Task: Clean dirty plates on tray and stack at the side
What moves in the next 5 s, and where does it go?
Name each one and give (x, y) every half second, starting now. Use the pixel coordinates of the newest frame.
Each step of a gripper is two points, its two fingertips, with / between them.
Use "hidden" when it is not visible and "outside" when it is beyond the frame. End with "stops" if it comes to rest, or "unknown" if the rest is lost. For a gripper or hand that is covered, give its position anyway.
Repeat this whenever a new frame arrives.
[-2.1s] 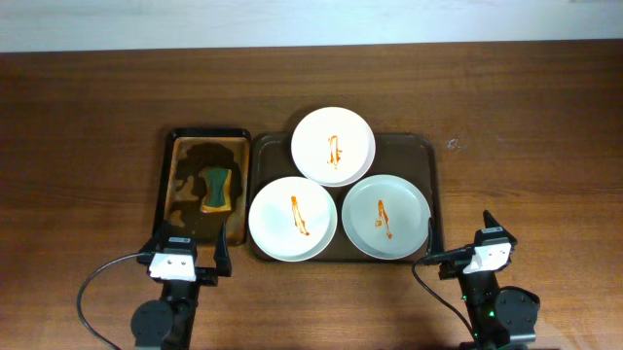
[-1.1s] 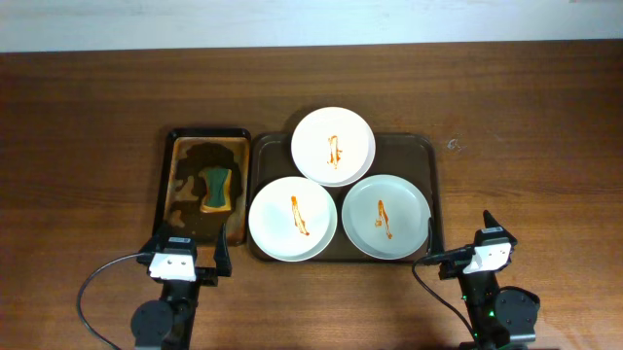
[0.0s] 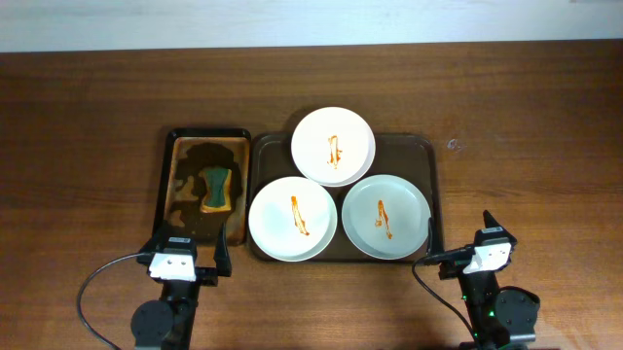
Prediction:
green and yellow sponge: (216, 190) (216, 190) (216, 190) (216, 190) (217, 185) (220, 178) (223, 172) (256, 181) (286, 191) (296, 202) (306, 212)
robot's left gripper: (163, 220)/(216, 222) (164, 225)/(218, 227) (159, 192)/(214, 192) (193, 169)/(219, 168) (214, 188)/(214, 188) (207, 171)/(207, 171) (217, 169)/(217, 169) (242, 170)/(242, 170) (287, 195)/(287, 195) (308, 215)/(308, 215) (309, 215)/(309, 215)
robot's right gripper: (431, 220)/(483, 213) (431, 220)/(483, 213) (421, 209)/(468, 203) (398, 210)/(433, 202) (390, 212)/(423, 204) (381, 213)/(407, 204) (329, 229)/(333, 228) (326, 235)/(338, 237) (329, 234)/(333, 235) stops

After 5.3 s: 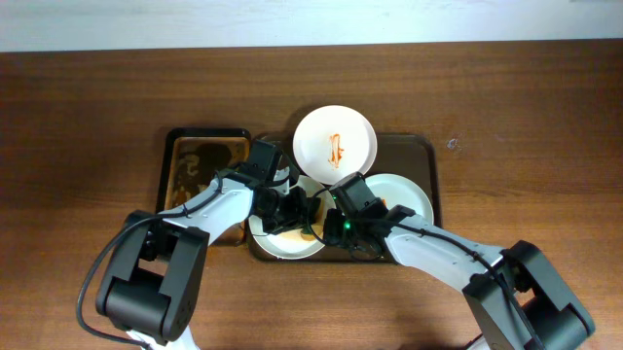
green and yellow sponge: (311, 218) (282, 210) (248, 202) (214, 193) stops
cream white plate: (292, 217) (291, 218) (291, 219) (290, 220) (308, 203) (326, 187) (321, 162) (316, 157) (419, 135) (490, 190) (490, 190)
robot's left gripper: (312, 217)/(312, 217) (301, 204)/(301, 204) (260, 194)/(260, 194) (204, 187)/(204, 187) stops
robot's right gripper: (328, 232)/(331, 233) (328, 229)/(331, 230) (330, 232)/(331, 232) (331, 232)/(331, 232) (342, 225)/(342, 225) (372, 184)/(372, 184) (357, 164)/(357, 164) (350, 164)/(350, 164) (472, 151)/(472, 151) (526, 211)/(537, 218) (410, 195)/(452, 198)

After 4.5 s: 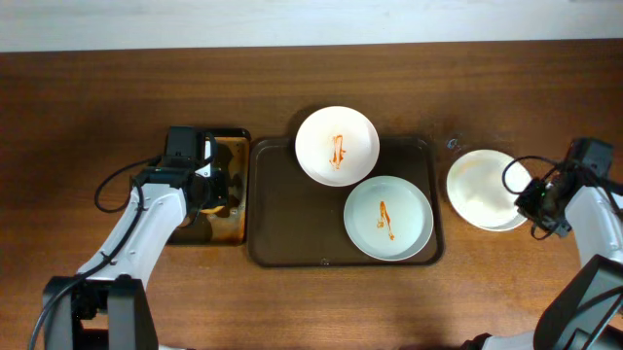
green and yellow sponge: (213, 193) (213, 193) (213, 193) (213, 193) (218, 193) (264, 193) (275, 195) (302, 203) (346, 217) (372, 227) (351, 221)
pale blue plate: (388, 218) (388, 218) (388, 218) (388, 218) (388, 218) (388, 218) (388, 218) (382, 219) (372, 221) (366, 223) (366, 223)
robot's left gripper: (206, 189)/(206, 189) (207, 189)/(207, 189) (207, 188)/(207, 188) (207, 188)/(207, 188) (211, 188)/(211, 188) (265, 193)/(265, 193) (266, 193)/(266, 193) (279, 192)/(279, 192) (347, 202)/(347, 202) (386, 232)/(386, 232) (350, 207)/(350, 207)
robot's right gripper: (526, 211)/(537, 218) (410, 195)/(452, 198) (397, 199)/(439, 198) (397, 199)/(439, 199) (400, 198)/(443, 197) (410, 230)/(441, 235) (418, 237)/(430, 243) (410, 241)/(410, 241) (401, 243)/(403, 244) stops

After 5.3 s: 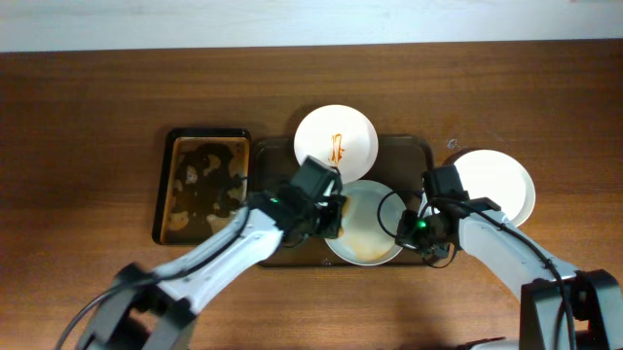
green and yellow sponge: (338, 217) (249, 189) (217, 186) (217, 187) (217, 187) (217, 187) (217, 187) (257, 179) (335, 196) (344, 208) (281, 192)
pale blue plate: (366, 223) (399, 205) (414, 175) (445, 170) (500, 180) (492, 189) stops
pinkish white plate: (336, 144) (337, 147) (337, 147) (337, 147) (337, 147) (337, 148) (337, 150) (341, 191) (341, 202) stops
robot's left gripper: (330, 212)/(330, 212) (232, 180)/(232, 180) (211, 184)/(211, 184) (211, 184)/(211, 184) (211, 184)/(211, 184) (211, 184)/(211, 184) (211, 184)/(211, 184) (264, 176)/(264, 176) (337, 193)/(337, 193) (347, 207)/(347, 207) (297, 190)/(297, 190)
robot's right gripper: (403, 242)/(403, 242) (452, 205)/(452, 205) (443, 177)/(443, 177) (483, 173)/(483, 173) (539, 204)/(540, 204) (398, 148)/(420, 152) (370, 167)/(374, 167) (385, 202)/(385, 203) (381, 210)/(381, 210) (381, 211)/(381, 211) (378, 210)/(386, 212)

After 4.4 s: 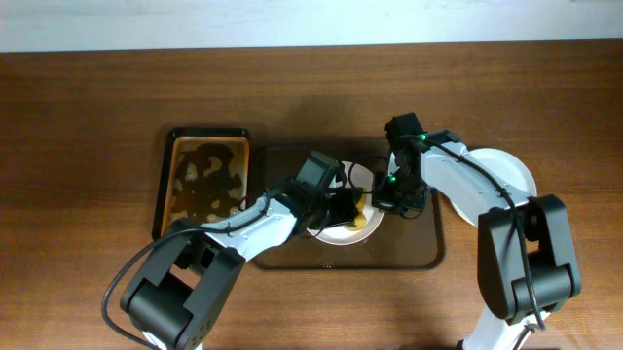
green and yellow sponge: (356, 211) (294, 195) (232, 179) (215, 183) (211, 191) stops
pinkish white plate: (342, 202) (340, 202) (339, 201) (338, 200) (337, 198) (352, 189) (380, 167) (426, 158) (481, 179) (493, 189) (493, 189)
robot's left gripper: (354, 206)/(354, 206) (309, 196)/(309, 196) (223, 176)/(223, 176) (198, 190)/(198, 190) (200, 195)/(202, 195) (175, 185)/(221, 181) (175, 185)/(221, 180) (175, 184)/(221, 179) (175, 182)/(221, 178) (180, 191)/(227, 190) (150, 214)/(208, 216)
robot's right gripper: (381, 211)/(381, 211) (381, 212)/(381, 212) (379, 204)/(385, 205) (381, 205)/(381, 205) (381, 206)/(381, 206) (383, 191)/(383, 191) (412, 161)/(413, 161) (446, 157)/(447, 157) (532, 186)/(544, 194) (422, 183)/(468, 187) (448, 225)/(503, 225)

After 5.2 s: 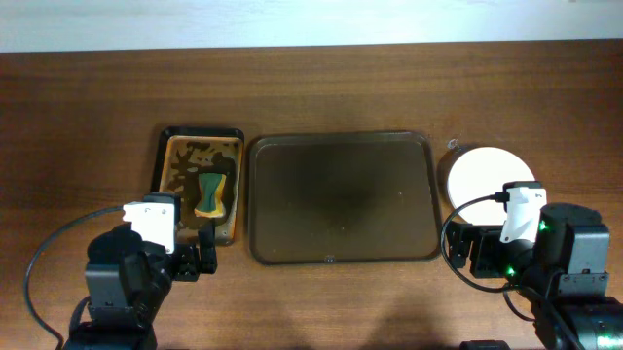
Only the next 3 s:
robot's left gripper: (149, 215)/(207, 216) (149, 215)/(208, 217) (149, 215)/(208, 217) (149, 215)/(208, 217) (151, 214)/(209, 216) (166, 219)/(219, 223) (166, 219)/(219, 223)
robot's right gripper: (447, 225)/(502, 224) (454, 218)/(511, 213) (433, 220)/(484, 213) stops

